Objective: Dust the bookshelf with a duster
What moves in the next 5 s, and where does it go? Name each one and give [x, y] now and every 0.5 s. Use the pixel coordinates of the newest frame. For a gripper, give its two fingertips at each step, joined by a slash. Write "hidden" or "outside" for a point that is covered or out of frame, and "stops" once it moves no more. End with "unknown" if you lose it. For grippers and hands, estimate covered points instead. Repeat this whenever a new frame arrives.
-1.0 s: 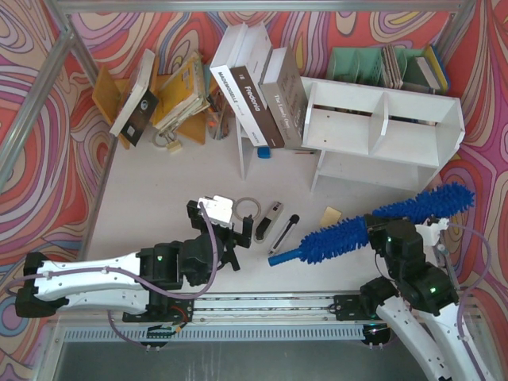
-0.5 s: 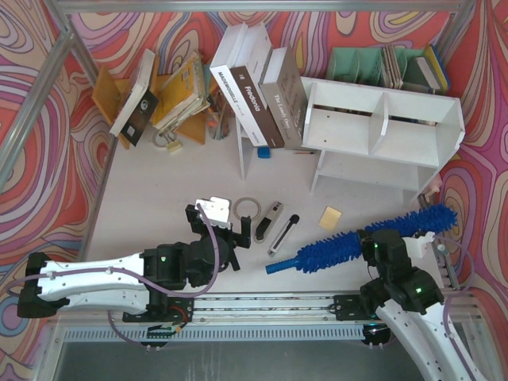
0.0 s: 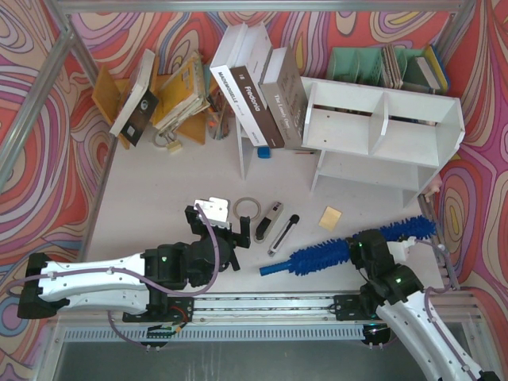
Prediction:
blue fluffy duster: [352, 247] [347, 244] [342, 243] [337, 247] stops
robot's left gripper: [215, 209]/[248, 217] [215, 209]/[247, 216] [215, 210]/[247, 216] [212, 211]/[244, 216] [210, 211]/[242, 217] [194, 207]/[228, 208] [160, 202]/[193, 193] [142, 206]/[170, 195] [142, 206]/[169, 199] [138, 189]/[164, 181] [142, 194]/[167, 187]
robot's right gripper: [347, 239]/[348, 243] [338, 229]/[338, 238] [337, 222]/[338, 239] [338, 226]/[341, 251] [339, 227]/[346, 253] [342, 207]/[361, 226] [341, 201]/[368, 209] [342, 200]/[368, 208] [341, 201]/[368, 208] [348, 190]/[376, 200] [340, 194]/[368, 199]

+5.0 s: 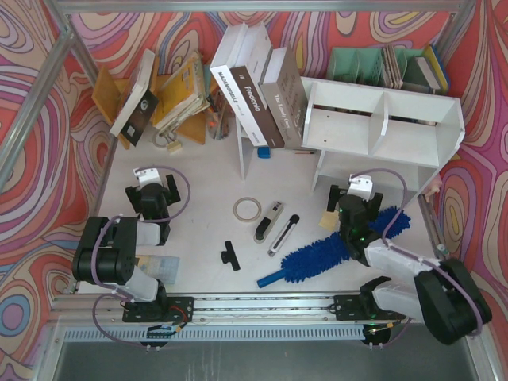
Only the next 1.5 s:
robot's right gripper: [340, 193]/[367, 198] [335, 187]/[362, 188] [330, 183]/[356, 182] [330, 183]/[355, 183]

